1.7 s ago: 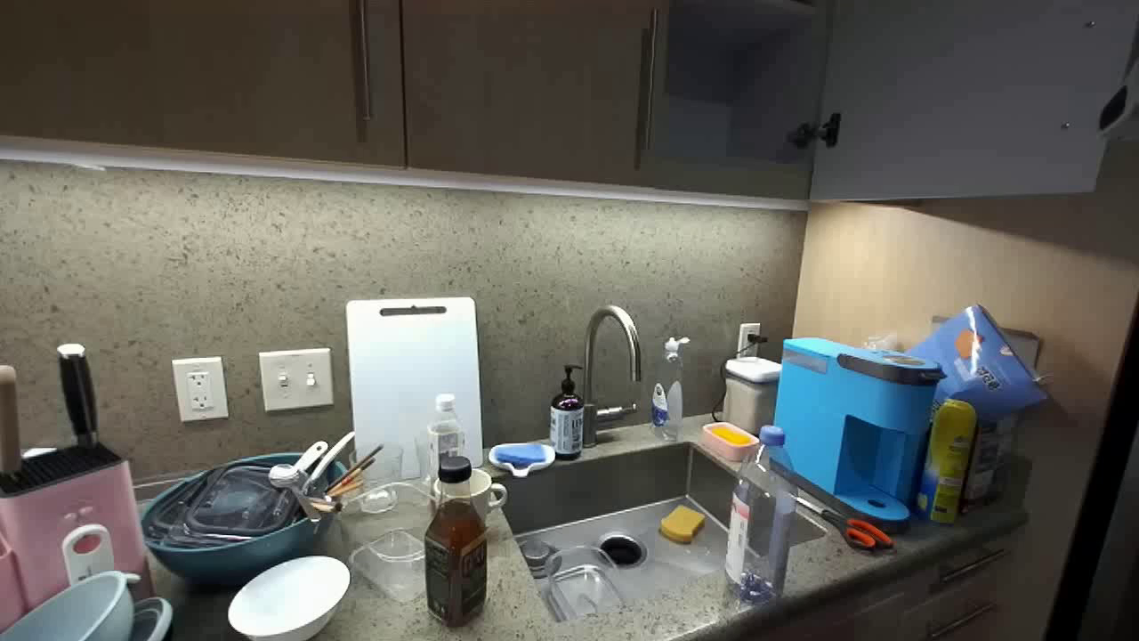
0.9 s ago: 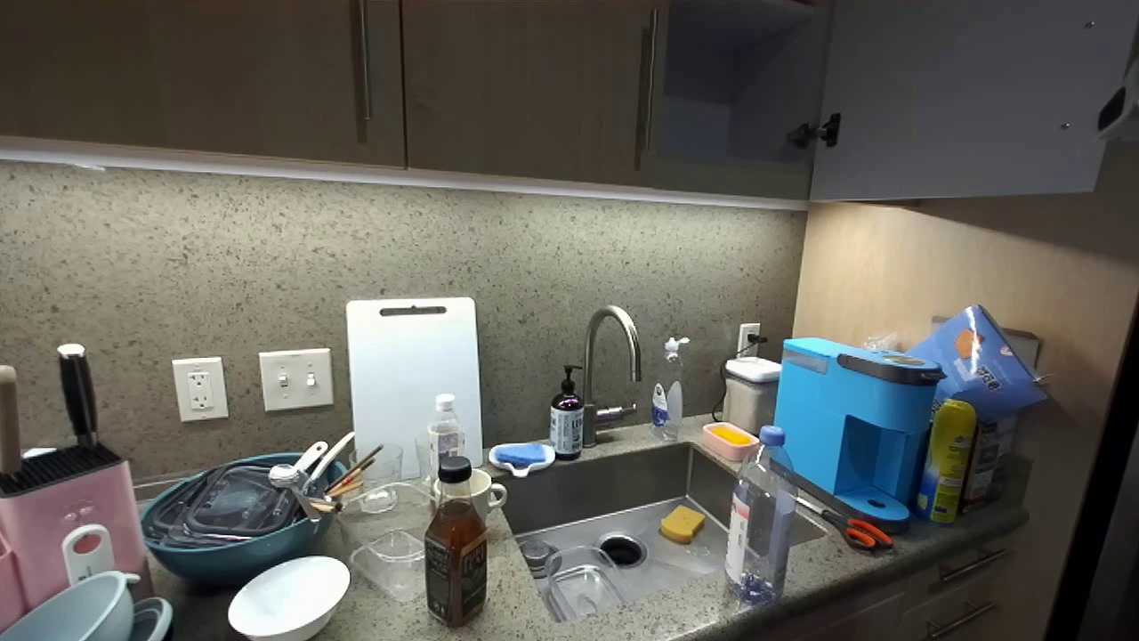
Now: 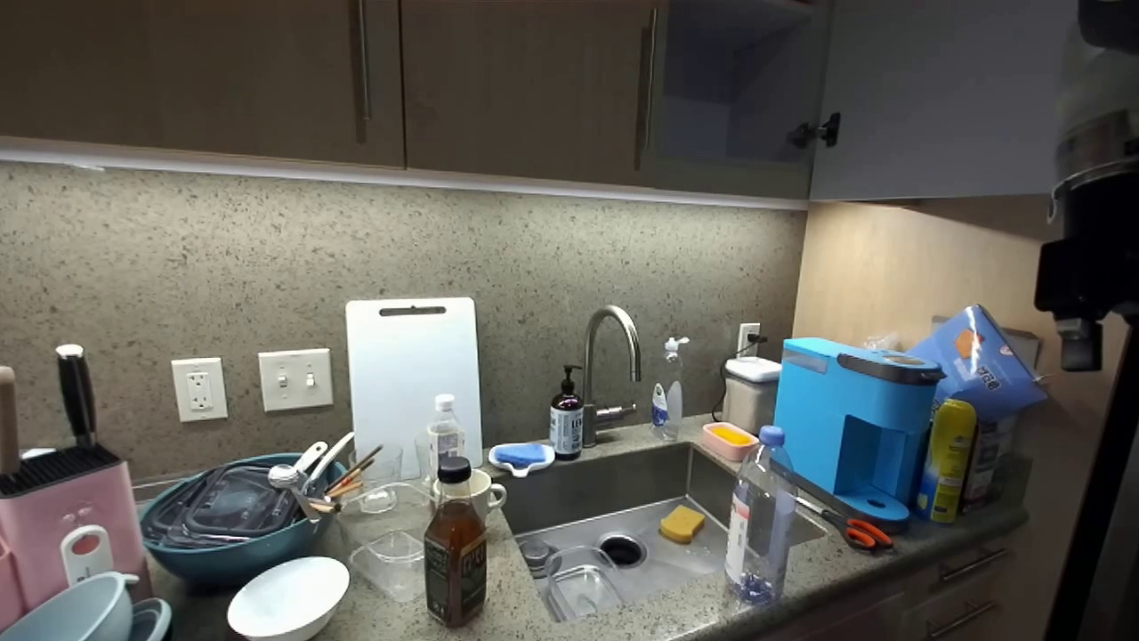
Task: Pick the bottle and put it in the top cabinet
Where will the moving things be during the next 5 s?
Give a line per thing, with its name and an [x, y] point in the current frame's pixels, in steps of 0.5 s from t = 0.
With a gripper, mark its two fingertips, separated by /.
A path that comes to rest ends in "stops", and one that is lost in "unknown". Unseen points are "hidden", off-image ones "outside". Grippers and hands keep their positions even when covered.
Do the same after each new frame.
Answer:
gripper: outside/[1086, 373] [1089, 386]/[1014, 370] [1009, 408]/[939, 398] [979, 410]/[913, 403] [896, 427]/[838, 427] [872, 431]/[818, 432] [844, 435]/[790, 437] [840, 438]/[786, 441] [808, 446]/[756, 451] [787, 443]/[738, 448] [792, 437]/[742, 442]

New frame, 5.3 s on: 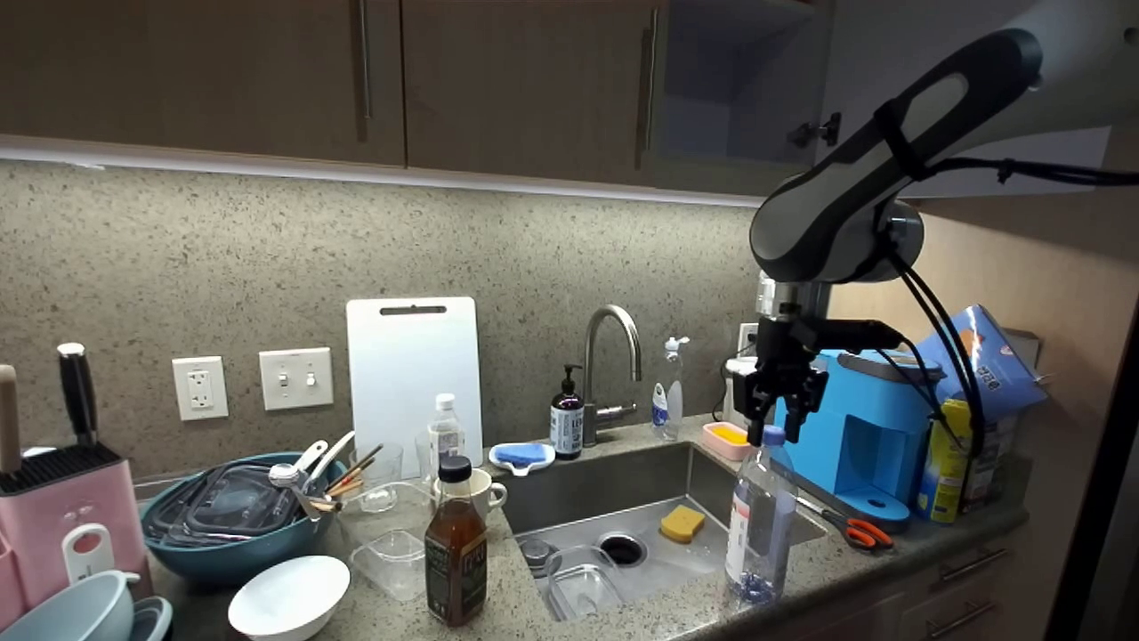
clear water bottle with blue cap: [760, 524] [762, 524] [745, 480] [727, 433] [709, 384] [693, 306] [689, 202] [703, 151] [716, 99] [724, 42] [782, 14]
gripper: [790, 440]/[755, 443] [783, 443]/[764, 444] [776, 424]/[757, 425] [761, 345]/[741, 341] [759, 340]/[739, 335] [744, 255]/[725, 247] [743, 154]/[725, 141] [764, 113]/[749, 97] [805, 6]/outside outside outside

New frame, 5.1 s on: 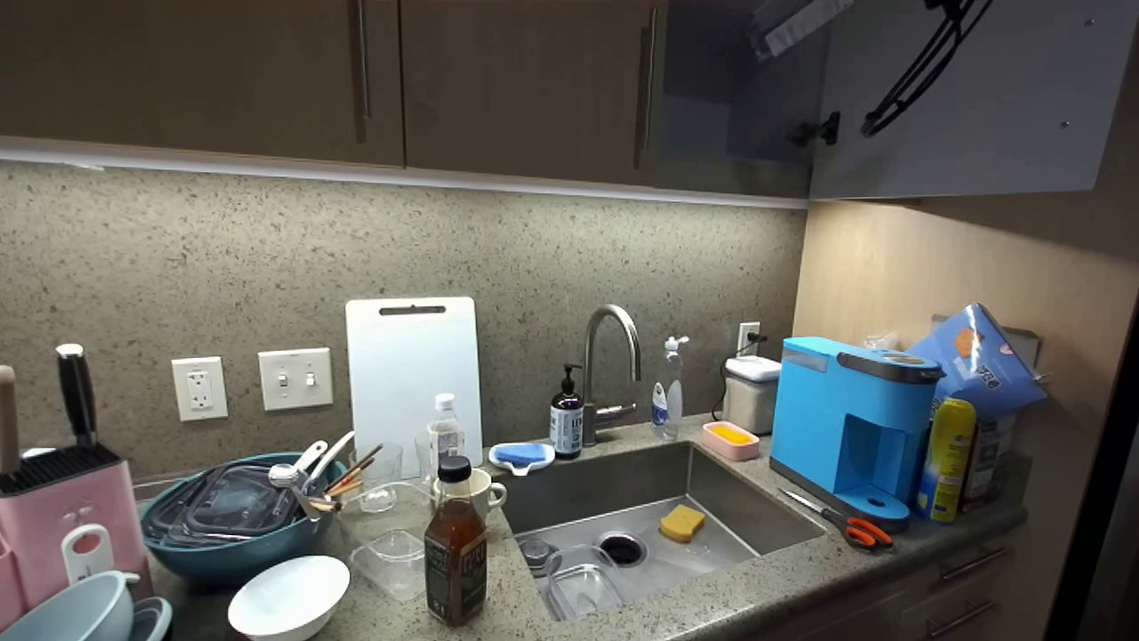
clear water bottle with blue cap: [804, 11] [846, 36] [855, 57] [861, 79] [863, 87] [856, 61] [848, 34] [853, 34] [879, 84] [876, 99] [858, 93]
gripper: outside outside outside [964, 19]/outside [955, 39]/[944, 21] outside outside outside [969, 30]/[957, 13] [951, 38]/[938, 21] [934, 28]/[920, 11]

